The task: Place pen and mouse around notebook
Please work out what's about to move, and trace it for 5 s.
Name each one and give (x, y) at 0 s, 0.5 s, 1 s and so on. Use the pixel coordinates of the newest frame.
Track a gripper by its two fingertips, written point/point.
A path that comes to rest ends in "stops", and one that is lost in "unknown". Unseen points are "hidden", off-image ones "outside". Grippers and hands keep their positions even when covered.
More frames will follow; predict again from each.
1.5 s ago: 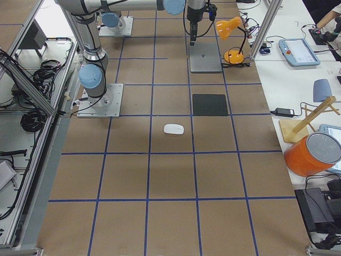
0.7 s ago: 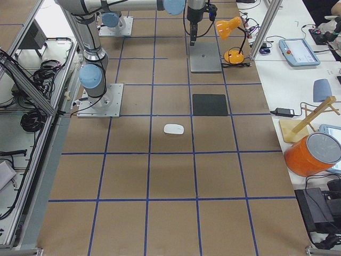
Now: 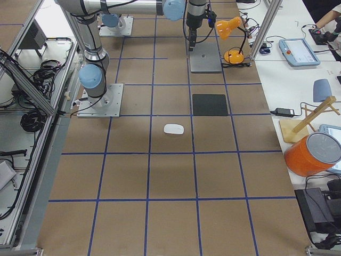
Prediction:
white computer mouse: (174, 129) (174, 129) (174, 129) (174, 129) (174, 129) (174, 129) (179, 126) (185, 122) (191, 119) (199, 111) (207, 103)
robot's left gripper: outside outside outside outside outside outside/(177, 4) (177, 3)/(178, 8) (177, 4)/(178, 10) (177, 6)/(178, 10) (177, 8)/(177, 11) (176, 9)/(176, 10)
robot's right gripper: (191, 39)/(191, 50) (188, 71)/(188, 82) (181, 102)/(180, 114) (175, 115)/(175, 128) (173, 121)/(174, 134) (173, 122)/(174, 135) (172, 124)/(173, 134) (174, 126)/(174, 134) (189, 116)/(190, 124) (204, 96)/(206, 104) (208, 98)/(209, 106)

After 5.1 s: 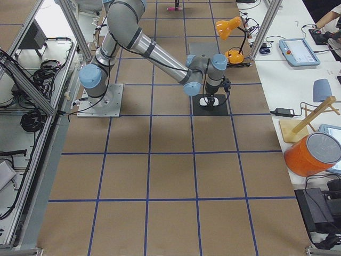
pink pen: (175, 9) (176, 5) (176, 1) hidden hidden hidden hidden (183, 28) (182, 35) (180, 45) (179, 51)
robot's left gripper: (176, 10)/(176, 10) (177, 7)/(177, 8) (179, 2)/(179, 3) (183, 0)/(184, 1) (186, 3)/(187, 5) (187, 10)/(188, 11) (187, 16)/(188, 17) (186, 23)/(187, 24) (183, 33)/(185, 34) (180, 43)/(182, 44) (178, 50)/(181, 51)
robot's right gripper: (208, 98)/(209, 106) (207, 97)/(209, 107) (210, 84)/(213, 95) (197, 48)/(199, 58) (186, 34)/(188, 44) (187, 34)/(188, 45) stops

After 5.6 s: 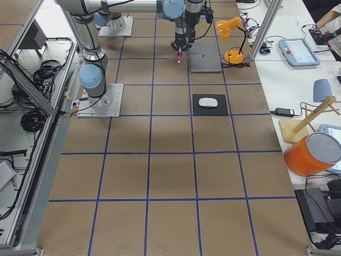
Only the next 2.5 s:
robot's left gripper: (179, 55)/(181, 55) (177, 54)/(184, 55) (179, 45)/(189, 49) (184, 28)/(190, 34) (187, 5)/(191, 11) outside/(187, 4)

